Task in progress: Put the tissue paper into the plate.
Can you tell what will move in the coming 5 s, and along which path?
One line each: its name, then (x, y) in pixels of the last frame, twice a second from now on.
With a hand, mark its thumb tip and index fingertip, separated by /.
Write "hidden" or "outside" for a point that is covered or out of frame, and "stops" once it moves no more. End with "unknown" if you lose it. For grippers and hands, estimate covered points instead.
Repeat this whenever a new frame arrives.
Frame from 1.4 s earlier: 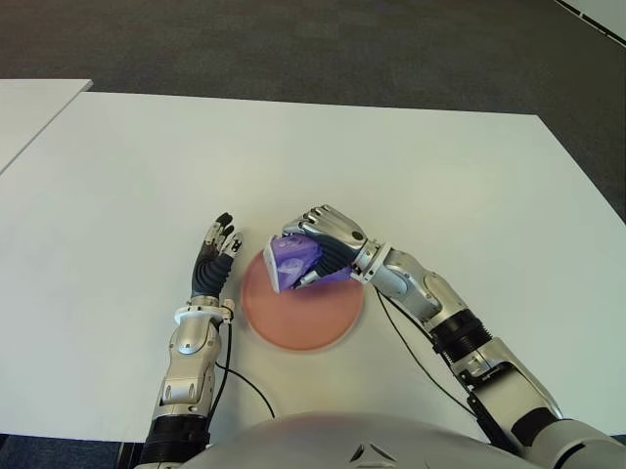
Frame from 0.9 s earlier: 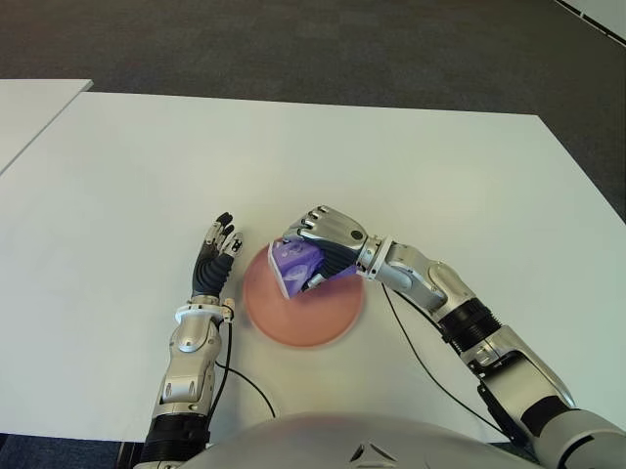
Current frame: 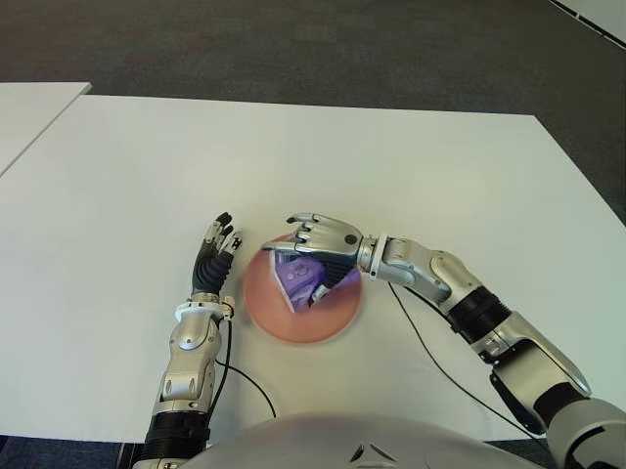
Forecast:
purple tissue pack: (315, 275) (324, 280) (328, 284) (333, 287) stops
pink round plate: (302, 287) (307, 290) (312, 293) (318, 296) (323, 299) stops
right robot hand: (310, 304)/(262, 247) (302, 317)/(263, 254) (305, 322)/(267, 257) (312, 324)/(273, 258) (323, 315)/(283, 245) (330, 274)/(302, 192) (357, 231)/(355, 130) (389, 195)/(405, 97) (399, 199)/(436, 137) (391, 209)/(435, 159) (383, 216)/(428, 169)

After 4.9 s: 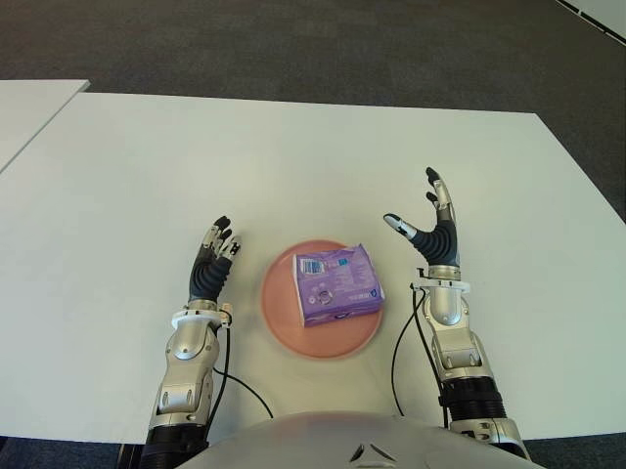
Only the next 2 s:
right robot hand: (383, 217)/(428, 169) (383, 216)/(427, 169) (381, 217)/(426, 169) (379, 228)/(418, 188) (386, 231)/(416, 201)

